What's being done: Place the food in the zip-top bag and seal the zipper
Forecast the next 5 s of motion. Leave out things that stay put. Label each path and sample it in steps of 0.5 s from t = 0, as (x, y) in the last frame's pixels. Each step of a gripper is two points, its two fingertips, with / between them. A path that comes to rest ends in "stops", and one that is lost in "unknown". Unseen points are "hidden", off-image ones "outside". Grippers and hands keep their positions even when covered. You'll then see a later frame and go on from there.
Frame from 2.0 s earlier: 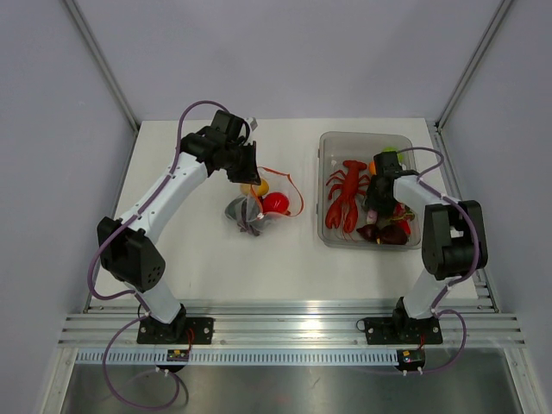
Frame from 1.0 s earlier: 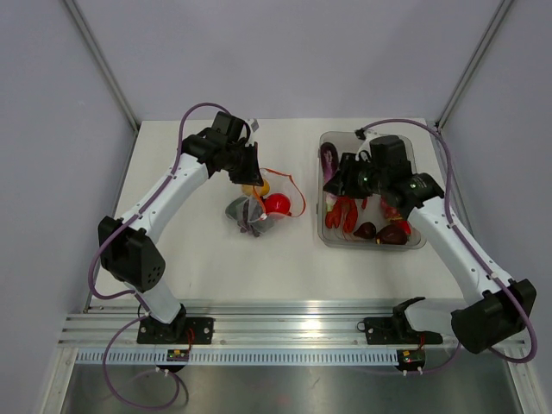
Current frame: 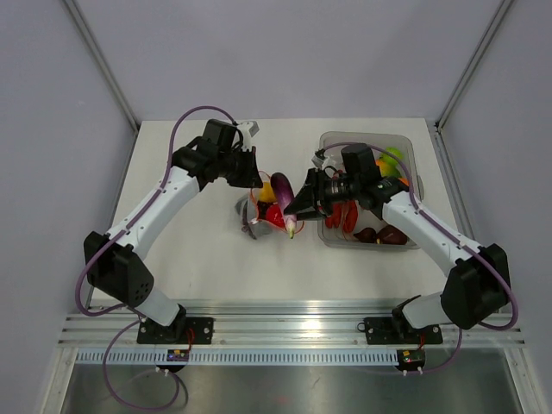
purple eggplant: (285, 201) (284, 208) (276, 208) (270, 193) (267, 195) (270, 197) (272, 201) (272, 201) (269, 195) (272, 195) (278, 204)
red apple: (276, 215) (274, 214) (269, 211) (272, 207) (275, 206) (279, 211) (282, 216) (282, 216) (275, 212) (265, 209) (260, 207)
yellow-orange fruit: (267, 192) (266, 192) (264, 192) (255, 197) (244, 199) (247, 203) (255, 200) (256, 200) (263, 200) (274, 200) (266, 197)
dark purple grapes: (251, 227) (251, 227) (251, 227) (254, 228) (251, 234) (255, 238) (255, 236) (256, 237) (266, 237) (276, 237) (266, 234)
grey toy fish: (249, 215) (249, 215) (249, 215) (247, 217) (243, 223) (247, 227) (249, 224) (250, 225) (261, 227) (271, 230) (258, 231)
robot's left gripper: (262, 185)/(262, 185) (263, 185)/(263, 185) (263, 187)/(263, 187) (261, 188)/(261, 188) (262, 189)/(262, 189) (262, 191)/(262, 191) (264, 192)/(264, 192) (264, 192)/(264, 192) (257, 189)/(257, 189) (251, 189)/(252, 189) (233, 185)/(250, 187)
robot's right gripper: (285, 213)/(290, 217) (283, 219)/(288, 224) (275, 216)/(280, 223) (267, 195)/(271, 204) (266, 185)/(273, 203) (272, 185)/(285, 205) (302, 205)/(320, 214) (304, 219)/(317, 223) (288, 198)/(288, 198) (284, 206)/(284, 206) (285, 210)/(285, 210)

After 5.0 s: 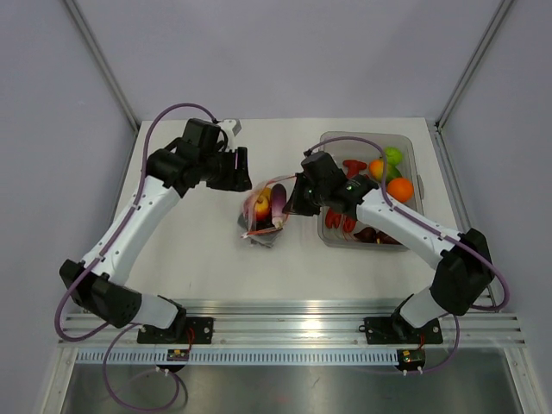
clear zip-top bag with orange zipper: (265, 211) (263, 207) (263, 206) (264, 206) (264, 199) (267, 214) (270, 220) (271, 217) (275, 210) (273, 213) (273, 216)
purple eggplant: (279, 204) (275, 200) (274, 199) (274, 199) (270, 191) (273, 212) (275, 220) (276, 219) (279, 214) (277, 221) (277, 222)
red apple: (260, 207) (254, 206) (253, 206) (253, 205) (252, 196) (256, 210) (254, 215) (255, 212) (258, 207) (258, 212) (258, 214)
yellow-orange fruit: (266, 197) (263, 197) (262, 196) (263, 196) (264, 196) (266, 211) (267, 214) (269, 212) (274, 208) (271, 213) (271, 214)
dark purple grapes: (266, 234) (267, 237) (268, 237) (268, 237) (268, 226) (261, 242) (256, 246) (259, 245) (266, 241) (257, 243) (258, 244)
grey toy fish: (258, 231) (265, 229) (267, 228) (267, 228) (267, 217) (263, 234) (264, 241) (265, 239) (266, 234) (263, 238) (262, 240)
robot's left gripper: (234, 184)/(251, 186) (224, 224)/(240, 232) (232, 221)/(246, 230) (242, 227)/(245, 228) (242, 189)/(242, 189) (250, 221)/(251, 221) (250, 221)/(250, 222) (249, 222)/(250, 222) (248, 204)/(248, 204) (256, 209)/(256, 209) (251, 213)/(251, 214)
robot's right gripper: (285, 210)/(285, 210) (283, 203)/(283, 203) (282, 202)/(282, 202) (281, 202)/(281, 202) (280, 170)/(280, 170) (287, 208)/(305, 211) (288, 189)/(310, 186) (299, 196)/(304, 195) (308, 173)/(308, 173) (307, 192)/(313, 192) (308, 182)/(321, 175)

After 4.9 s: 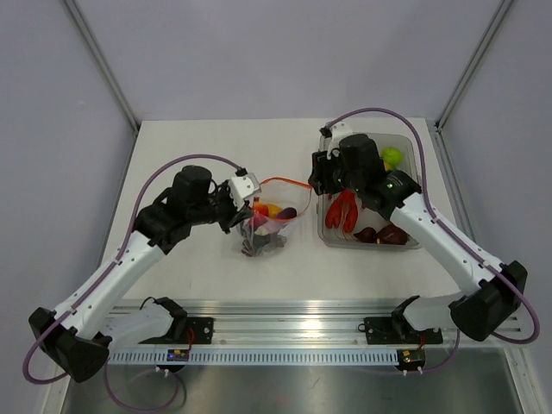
clear zip-top bag with orange zipper: (273, 214) (268, 228) (274, 222) (275, 222) (277, 220) (279, 219) (279, 219) (279, 219) (279, 219) (277, 219) (272, 224)
purple eggplant: (279, 220) (269, 237) (278, 230) (279, 230) (279, 229) (279, 228) (279, 228) (279, 228) (280, 227) (282, 222) (279, 226)
red apple: (258, 213) (256, 219) (263, 214) (264, 214) (265, 213) (267, 212) (267, 212) (267, 212) (268, 211) (268, 207) (267, 213)
yellow-orange fruit: (272, 212) (270, 228) (278, 220) (279, 219) (281, 215) (284, 211) (284, 211) (284, 211) (285, 211) (285, 211) (283, 218)
dark purple grapes: (260, 243) (244, 252) (258, 248) (257, 247) (260, 243) (262, 241) (262, 241) (262, 241) (262, 240) (262, 238) (257, 239)
grey toy fish: (264, 239) (248, 246) (259, 243) (259, 243) (260, 243) (260, 242) (260, 242) (260, 242) (261, 241) (261, 235) (256, 234)
robot's left gripper: (253, 212)/(253, 213) (247, 209)/(247, 210) (250, 210)/(250, 210) (250, 207)/(251, 210) (223, 184)/(239, 209) (236, 203)/(246, 223) (245, 210)/(249, 227) (247, 212)/(250, 225) (251, 217)/(251, 217) (253, 207)/(253, 207) (256, 202)/(256, 202)
robot's right gripper: (310, 181)/(323, 176) (289, 187)/(297, 173) (277, 195)/(283, 181) (277, 189)/(277, 189) (275, 187)/(275, 187) (273, 188)/(273, 188) (275, 189)/(275, 189) (275, 189)/(275, 189) (273, 190)/(277, 182) (270, 198)/(272, 185) (253, 203)/(254, 193)

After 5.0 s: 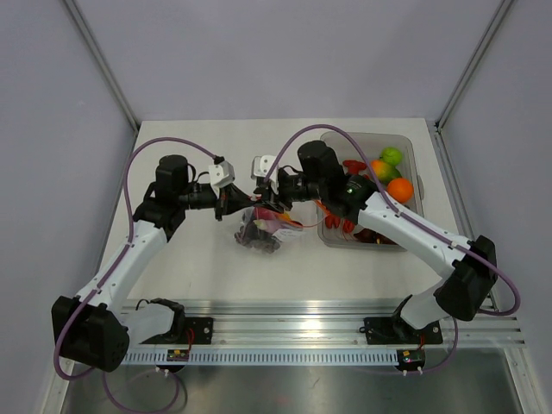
clear zip-top bag with orange zipper: (272, 224) (273, 227) (274, 229) (278, 235) (286, 238) (294, 243) (297, 245) (298, 245) (299, 245) (280, 234) (271, 215)
purple eggplant: (279, 226) (279, 229) (281, 232) (280, 240) (287, 245) (295, 251) (296, 252) (296, 252) (297, 251) (279, 240) (270, 220)
red apple: (267, 213) (268, 214) (273, 219) (278, 225) (286, 227) (294, 231) (296, 231) (296, 231) (296, 231) (283, 220) (271, 202)
yellow-orange fruit: (283, 218) (283, 220) (287, 225) (292, 234) (301, 237) (309, 241) (310, 241) (310, 241) (310, 241) (300, 230) (289, 213)
dark purple grapes: (256, 239) (258, 241) (256, 241) (260, 248) (271, 252) (283, 258) (285, 259) (285, 259) (285, 259) (268, 248) (259, 230)
grey toy fish: (255, 234) (256, 235) (256, 236) (259, 241) (269, 243) (280, 247) (282, 248) (282, 248) (283, 248) (266, 242) (258, 225)
robot's left gripper: (256, 202)/(256, 202) (255, 203)/(255, 203) (254, 204)/(254, 204) (253, 198)/(253, 198) (251, 189)/(251, 189) (243, 177)/(243, 177) (262, 187)/(267, 215) (284, 214)/(284, 235) (288, 222)/(288, 222) (260, 204)/(260, 204) (253, 201)/(253, 201)
robot's right gripper: (253, 204)/(254, 193) (253, 200)/(253, 199) (260, 205)/(261, 205) (276, 213)/(276, 212) (297, 225)/(297, 224) (306, 234)/(307, 233) (306, 235)/(306, 234) (307, 235)/(307, 234) (308, 234)/(308, 234) (312, 232)/(313, 231) (313, 232)/(313, 231)

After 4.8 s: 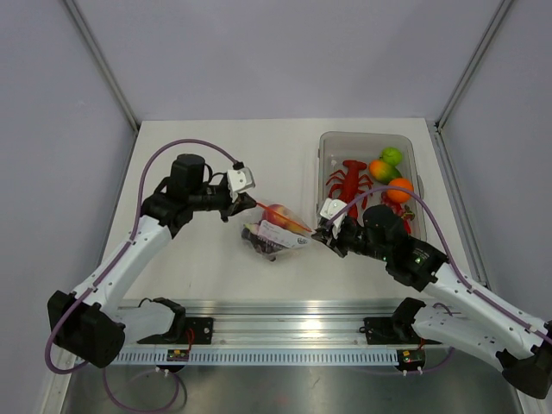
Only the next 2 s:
clear zip-top bag with orange zipper: (275, 230) (265, 198) (264, 173) (265, 176) (266, 180)
purple eggplant: (273, 236) (266, 201) (268, 175) (269, 182) (269, 188)
red apple: (276, 216) (265, 185) (260, 161) (258, 167) (257, 173)
yellow-orange fruit: (294, 227) (283, 196) (282, 169) (284, 173) (287, 178)
dark purple grapes: (261, 244) (255, 214) (258, 186) (262, 180) (266, 175)
grey toy fish: (260, 238) (254, 209) (259, 180) (269, 170) (279, 160)
robot's left gripper: (256, 203)/(256, 203) (250, 184)/(250, 184) (232, 126)/(244, 138) (212, 154)/(238, 170) (184, 181)/(215, 181)
robot's right gripper: (313, 233)/(314, 232) (299, 212)/(300, 211) (280, 145)/(282, 142) (296, 201)/(319, 183) (335, 188)/(367, 189)

